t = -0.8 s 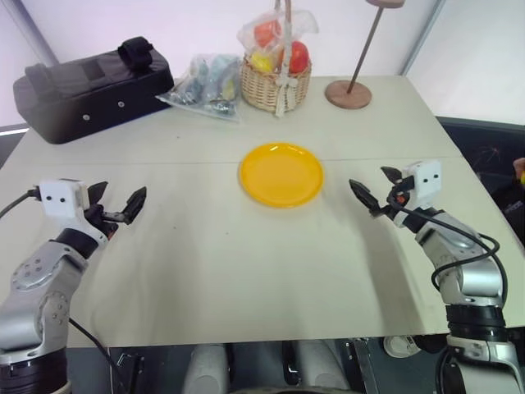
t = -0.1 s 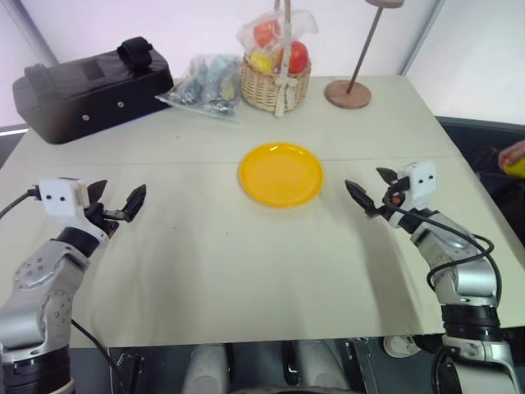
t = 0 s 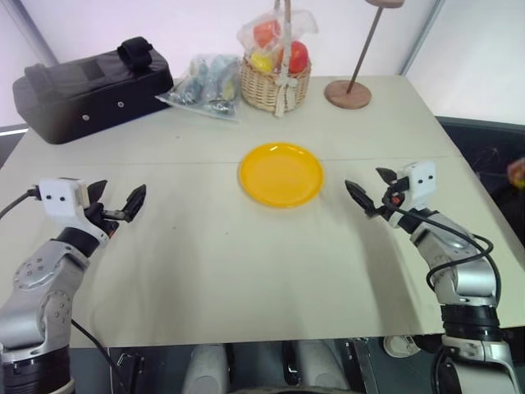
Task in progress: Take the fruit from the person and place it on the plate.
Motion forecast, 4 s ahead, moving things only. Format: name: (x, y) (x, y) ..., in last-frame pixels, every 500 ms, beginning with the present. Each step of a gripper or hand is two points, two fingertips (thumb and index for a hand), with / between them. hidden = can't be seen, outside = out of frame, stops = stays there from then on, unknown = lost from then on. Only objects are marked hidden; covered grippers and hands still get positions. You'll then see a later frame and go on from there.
yellow pear: (522, 181) (514, 162) (414, 110) (341, 95) (338, 110) (341, 118) (337, 120) (307, 138) (286, 158)
left gripper: (107, 180)/(145, 184) (107, 179)/(145, 183) (107, 178)/(145, 182) (129, 165)/(162, 179) (163, 163)/(187, 186) (188, 172)/(203, 199) (183, 177)/(202, 202) (174, 189)/(196, 211) (169, 197)/(193, 218)
right gripper: (345, 180)/(376, 168) (345, 180)/(376, 168) (345, 180)/(376, 168) (343, 181)/(373, 169) (337, 172)/(367, 158) (328, 155)/(358, 138) (325, 146)/(347, 136) (300, 157)/(315, 148) (279, 170)/(295, 156)
person's hand: (518, 177)/(510, 179) (516, 157)/(494, 164) (428, 107)/(389, 98) (360, 95)/(316, 78) (356, 111)/(313, 96) (361, 119)/(316, 107) (360, 115)/(312, 106) (455, 142)/(431, 135) outside

